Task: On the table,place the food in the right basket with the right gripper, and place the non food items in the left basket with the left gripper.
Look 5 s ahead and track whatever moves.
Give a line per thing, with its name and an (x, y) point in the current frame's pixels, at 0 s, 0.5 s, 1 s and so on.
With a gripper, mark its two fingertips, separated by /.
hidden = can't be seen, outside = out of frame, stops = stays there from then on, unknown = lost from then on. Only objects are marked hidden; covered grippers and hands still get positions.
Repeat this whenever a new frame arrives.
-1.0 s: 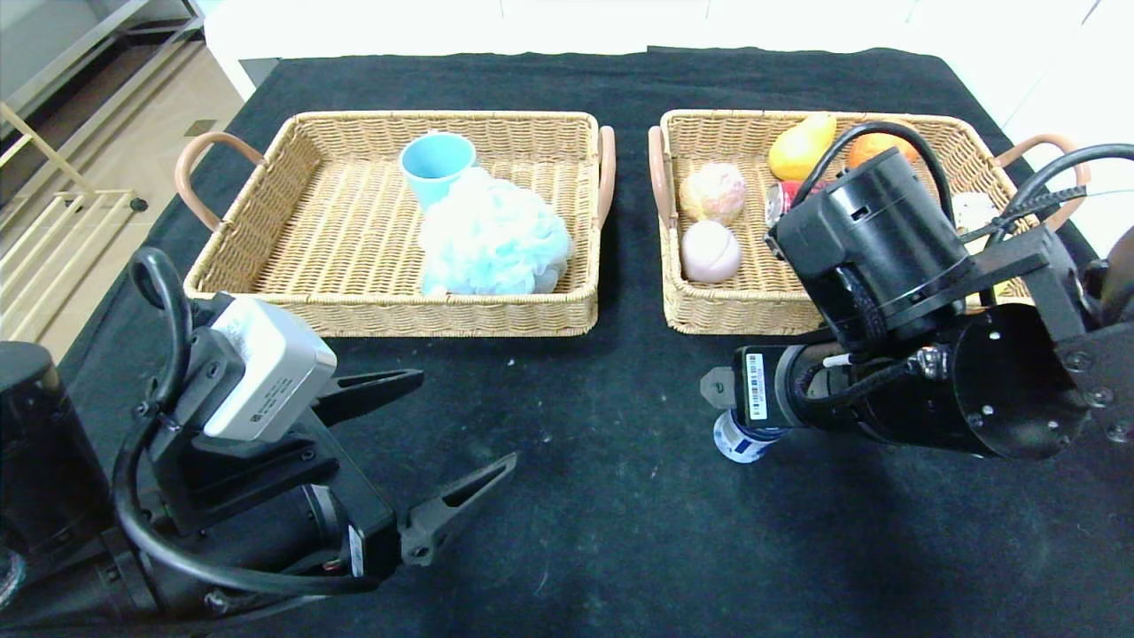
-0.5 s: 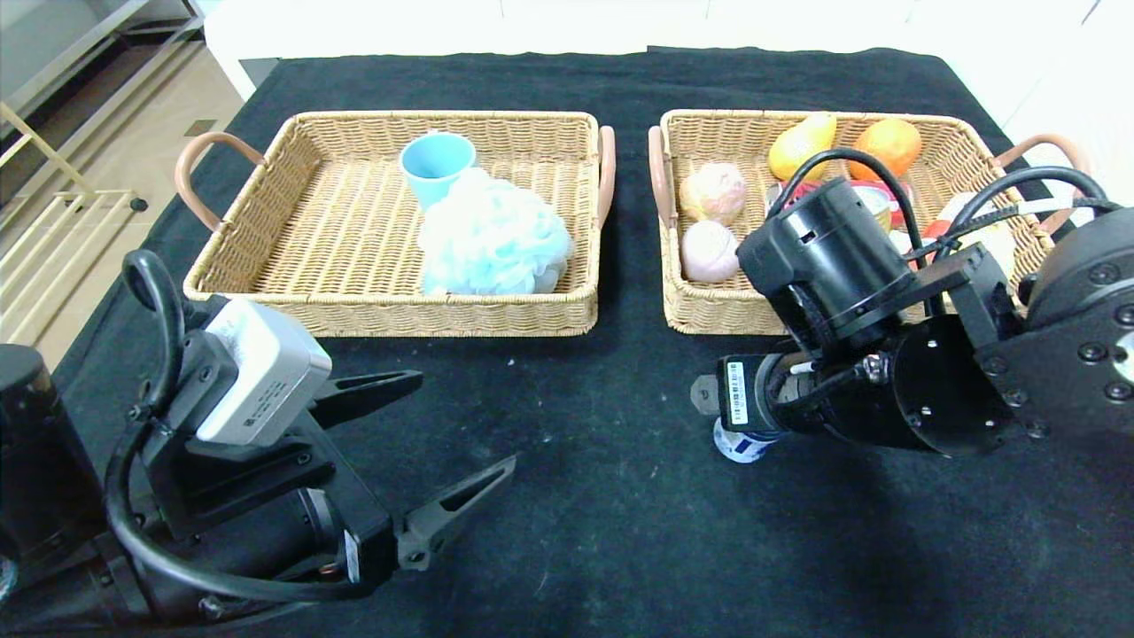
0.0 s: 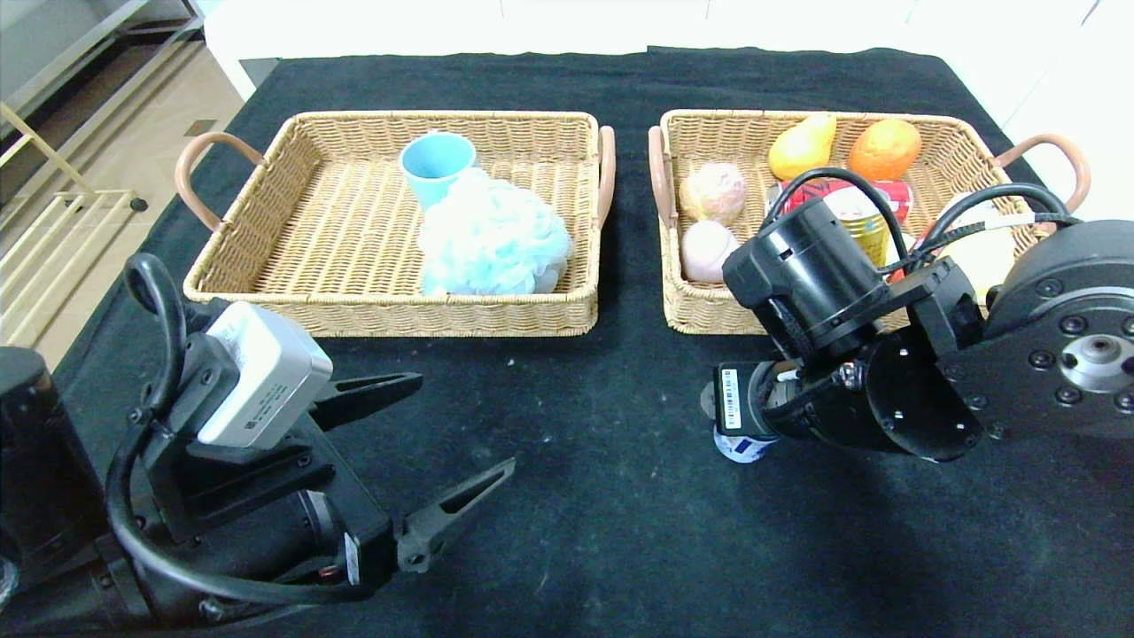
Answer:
small blue and white bottle: (744, 431) (748, 431) (748, 431) (758, 417) (785, 372) (783, 292) (779, 228) hidden (760, 246) (785, 273) (785, 273)
right gripper: (725, 445)/(728, 392) (733, 443)/(737, 400) (735, 442)/(739, 402) (743, 425)/(747, 386) (761, 375)/(764, 336) (758, 295)/(760, 258) (756, 236)/(759, 202) (752, 239)/(755, 205) (747, 253)/(750, 220) (735, 273)/(740, 211) (728, 270)/(737, 208)

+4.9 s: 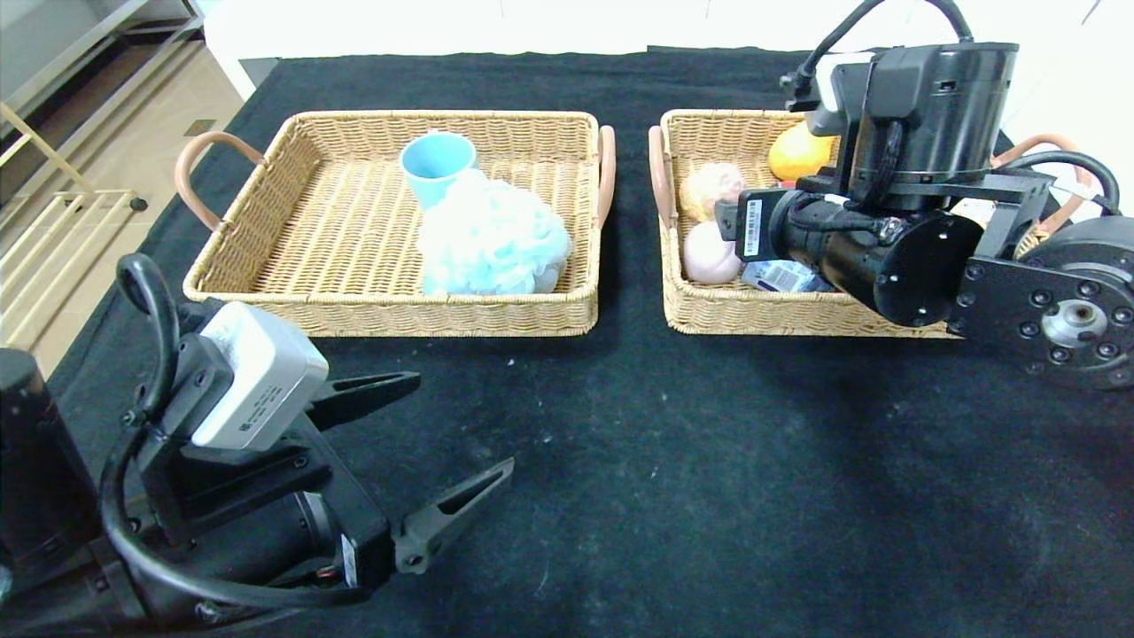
left gripper: (514, 459)/(422, 376) (506, 441)/(408, 364) (441, 409)/(331, 353) (255, 483)/(120, 422) outside outside outside outside outside outside outside
right gripper: (728, 271)/(735, 209) (723, 261)/(745, 204) (787, 307)/(890, 271) (1011, 395)/(1116, 333) outside outside outside outside outside outside outside

